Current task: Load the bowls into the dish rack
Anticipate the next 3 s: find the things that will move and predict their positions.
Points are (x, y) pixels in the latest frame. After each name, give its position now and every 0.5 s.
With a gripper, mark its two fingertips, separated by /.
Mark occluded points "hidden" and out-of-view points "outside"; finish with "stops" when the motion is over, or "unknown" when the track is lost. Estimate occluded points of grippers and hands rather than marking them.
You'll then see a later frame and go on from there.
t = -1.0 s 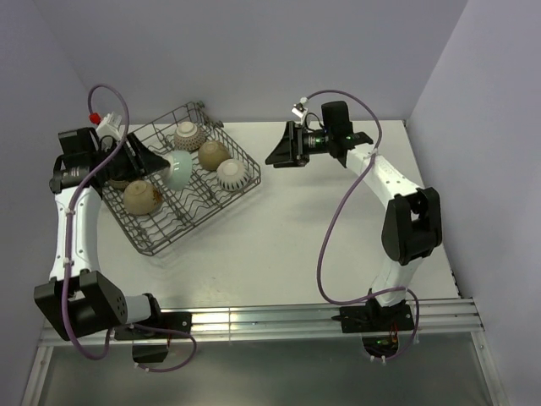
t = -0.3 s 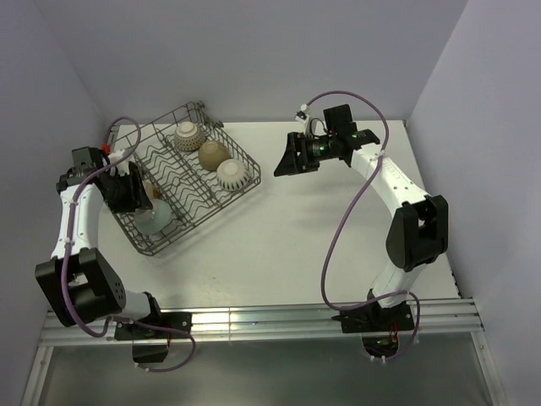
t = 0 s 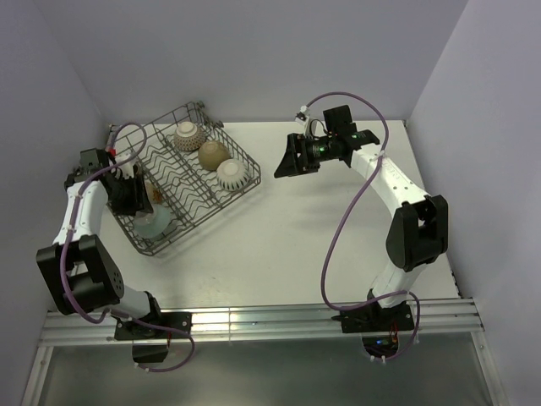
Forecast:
robot's left gripper: (138, 213)/(152, 210) (142, 212)/(157, 210) (146, 213)/(160, 211) (147, 213)/(161, 211) (143, 215)/(165, 213) (132, 186)/(161, 185) (127, 156)/(157, 158)
robot's right gripper: (275, 175)/(288, 174) (275, 177)/(288, 176) (276, 178)/(288, 178) (276, 179)/(289, 178) (277, 179)/(290, 178) (286, 176)/(302, 174) (322, 184)/(342, 181)

